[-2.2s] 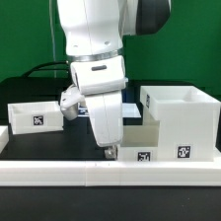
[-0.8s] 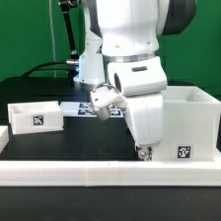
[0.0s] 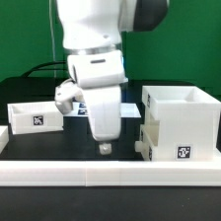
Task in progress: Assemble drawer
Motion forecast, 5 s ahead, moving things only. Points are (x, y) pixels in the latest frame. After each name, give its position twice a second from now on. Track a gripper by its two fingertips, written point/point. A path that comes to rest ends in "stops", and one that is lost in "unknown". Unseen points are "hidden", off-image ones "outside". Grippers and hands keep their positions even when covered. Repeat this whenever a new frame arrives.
white drawer with knob: (36, 117) (36, 117) (36, 117) (36, 117) (36, 117) (36, 117) (36, 117) (36, 117) (36, 117) (41, 116) (55, 114)
gripper: (106, 151)/(100, 135) (76, 125)/(79, 115) (63, 118)/(69, 109) (49, 114)/(66, 107) (40, 111)/(67, 106) (36, 108)/(67, 105) (35, 108)/(65, 105) (41, 119)/(69, 115) (42, 120)/(70, 116) (55, 118)/(57, 118) (61, 116)/(62, 116)

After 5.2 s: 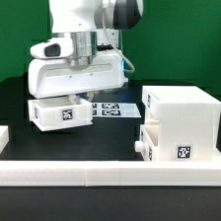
white drawer with knob: (60, 113) (77, 112) (80, 114) (93, 116) (99, 118) (108, 120) (116, 122) (123, 124) (128, 125) (131, 125) (132, 125)
gripper: (75, 114)/(76, 114) (96, 111)/(97, 110) (95, 112)/(97, 111) (96, 114)/(97, 113) (97, 116)/(97, 115) (102, 118)/(102, 117) (109, 120)/(109, 119) (111, 121)/(111, 120) (114, 121)/(114, 120) (117, 121)/(117, 120) (119, 121)/(119, 120)

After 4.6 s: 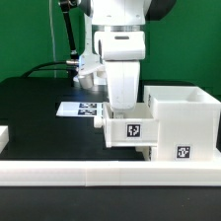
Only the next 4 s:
white drawer with knob: (131, 125) (133, 125) (137, 125) (137, 126) (137, 126) (137, 126) (148, 126) (160, 126) (171, 126)
gripper: (117, 121)/(117, 120) (120, 121)/(120, 120) (124, 121)/(123, 121) (124, 123)/(122, 117) (120, 104)/(118, 96) (80, 100)/(81, 93) (75, 131)/(76, 118) (99, 133)/(98, 120) (128, 132)/(126, 119)

